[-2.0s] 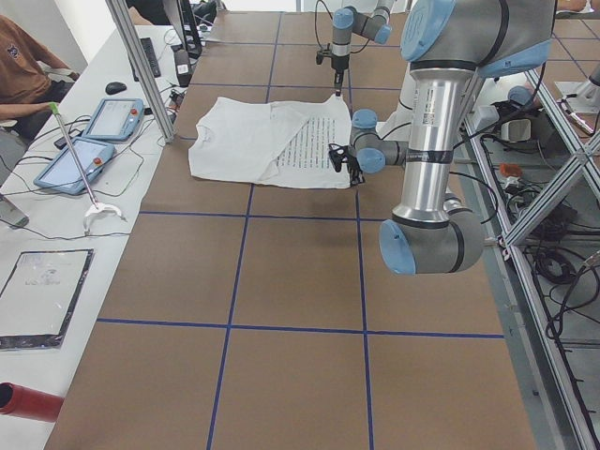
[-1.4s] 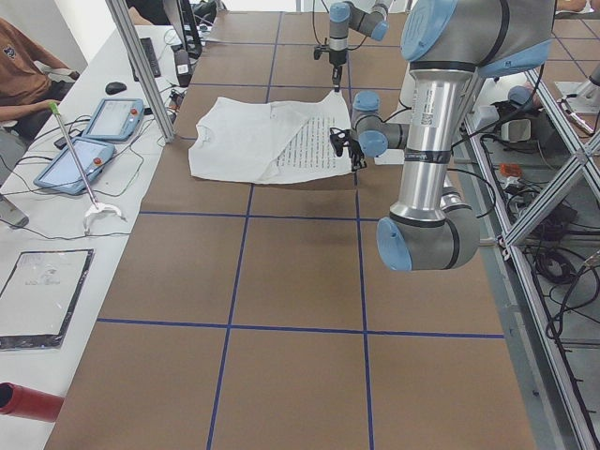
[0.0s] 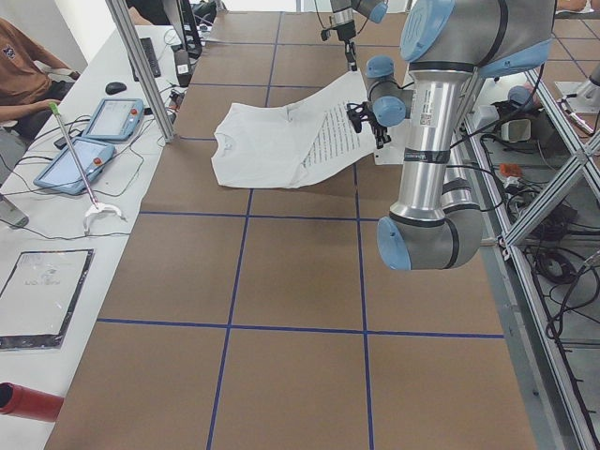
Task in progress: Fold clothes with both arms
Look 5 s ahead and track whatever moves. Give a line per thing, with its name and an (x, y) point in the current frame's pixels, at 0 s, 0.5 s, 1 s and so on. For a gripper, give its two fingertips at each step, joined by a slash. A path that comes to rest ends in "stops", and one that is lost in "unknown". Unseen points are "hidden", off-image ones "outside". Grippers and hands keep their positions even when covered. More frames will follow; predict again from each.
white printed T-shirt: (292, 142) (303, 142) (298, 144) (291, 146) (285, 147) (280, 148) (276, 148) (274, 147) (271, 145) stops
robot's left gripper: (379, 148)/(379, 148) (389, 140)/(389, 140) (365, 146)/(364, 145) (339, 150)/(338, 150) (323, 152)/(323, 152) (292, 157)/(292, 156) (278, 157)/(278, 157) (261, 162)/(261, 161) (252, 166)/(251, 165) (247, 172)/(247, 171) (245, 173)/(245, 172)
robot's right gripper: (355, 72)/(355, 72) (358, 69)/(358, 69) (340, 69)/(340, 69) (319, 68)/(320, 68) (304, 69)/(305, 69) (289, 72)/(289, 72) (275, 76)/(275, 75) (263, 81)/(264, 81) (256, 84)/(256, 83) (252, 83)/(253, 83) (251, 84)/(251, 83)

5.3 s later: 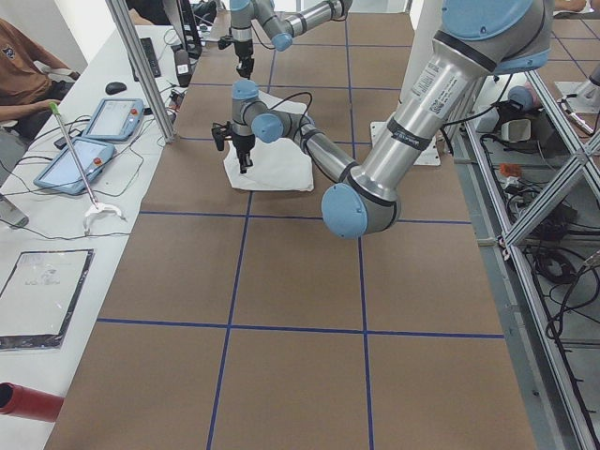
robot's left gripper: (244, 173)/(243, 172) (240, 172)/(239, 172) (239, 171)/(239, 171) (239, 171)/(239, 171) (241, 176)/(235, 164) (245, 168)/(237, 152) (249, 160)/(240, 144) (249, 158)/(240, 143) stops
robot's right gripper: (249, 86)/(249, 85) (246, 88)/(247, 87) (245, 89)/(246, 89) (244, 90)/(245, 89) (242, 92)/(247, 87) (259, 93)/(265, 85) (284, 103)/(288, 93) (295, 107)/(299, 97) (302, 111)/(304, 103) stops

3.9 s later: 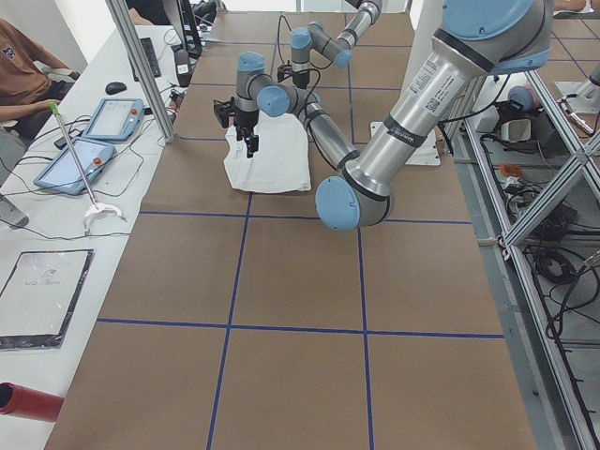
white printed T-shirt: (268, 150) (268, 150) (268, 150) (268, 150) (277, 139) (297, 128) (322, 117) (336, 112) stops
robot's left gripper: (250, 158)/(240, 142) (250, 156)/(241, 140) (251, 155)/(242, 139) (251, 154)/(242, 139) (252, 152)/(243, 137) (252, 153)/(242, 137) (252, 153)/(243, 137) (259, 152)/(250, 136) (290, 144)/(283, 128) (324, 142)/(318, 125) (334, 152)/(328, 136)
robot's right gripper: (301, 111)/(304, 102) (303, 112)/(305, 104) (304, 112)/(306, 106) (305, 108)/(305, 108) (308, 92)/(308, 92) (329, 77)/(329, 77) (377, 80)/(376, 80) (394, 84)/(393, 82) (372, 94)/(368, 86) (341, 81)/(339, 74) (333, 77)/(332, 71)

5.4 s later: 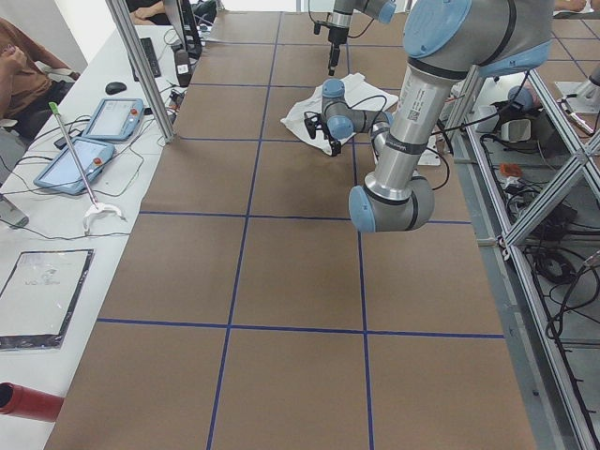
white printed T-shirt: (337, 112) (337, 112) (337, 112) (329, 116) (315, 125) (301, 132) (293, 133) (284, 134) (279, 135) stops
robot's left gripper: (334, 156)/(327, 140) (333, 154)/(328, 143) (330, 147)/(330, 146) (314, 146)/(314, 146) (284, 154)/(283, 153) (255, 155)/(255, 154) (234, 148)/(234, 148) (226, 146)/(226, 145) (221, 146)/(221, 145) (216, 149)/(215, 138) (231, 164)/(231, 144)
robot's right gripper: (331, 76)/(331, 70) (329, 75)/(329, 69) (327, 72)/(327, 67) (324, 71)/(325, 65) (322, 69)/(323, 63) (321, 69)/(322, 63) (319, 68)/(320, 62) (318, 68)/(320, 63) (318, 69)/(320, 64) (316, 75)/(317, 69) (314, 93)/(313, 84)

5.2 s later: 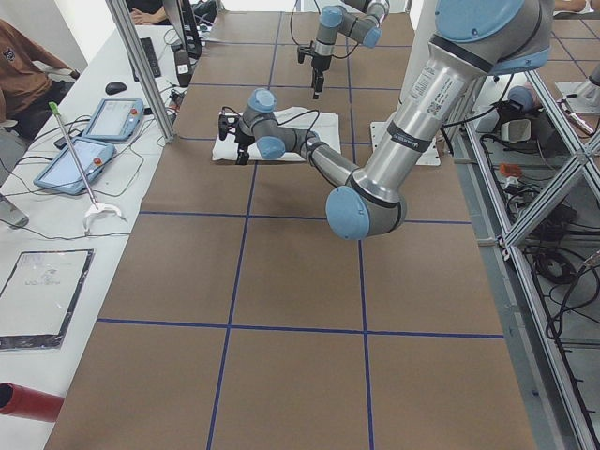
robot's left gripper: (239, 163)/(238, 143) (259, 150)/(258, 130) (263, 149)/(262, 129) (264, 150)/(263, 130) (265, 149)/(263, 129) (266, 149)/(265, 129) (267, 148)/(266, 128) stops
robot's right gripper: (316, 99)/(314, 89) (323, 119)/(318, 106) (330, 126)/(323, 112) (333, 126)/(326, 112) (333, 127)/(326, 113) (331, 125)/(323, 110) (328, 121)/(320, 107) (330, 109)/(322, 96) (329, 103)/(322, 89) (327, 113)/(319, 99) (339, 121)/(329, 108)

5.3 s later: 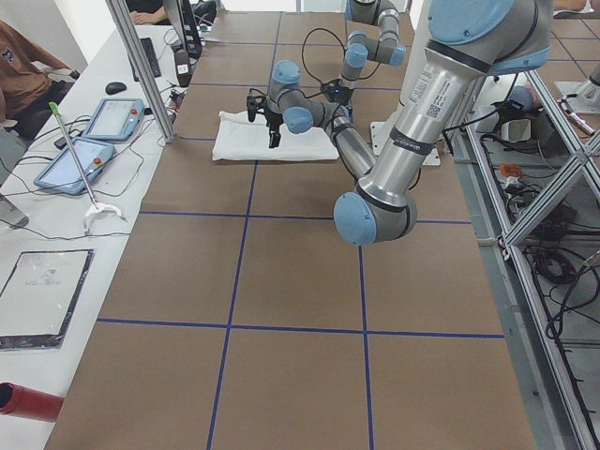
robot's right gripper: (340, 123)/(331, 111) (336, 121)/(332, 116) (332, 116)/(331, 116) (331, 109)/(331, 109) (335, 108)/(335, 108) (333, 108)/(330, 101) (328, 110)/(322, 97) (325, 115)/(318, 102) (325, 118)/(319, 104) (326, 118)/(319, 104) (322, 115)/(315, 101)

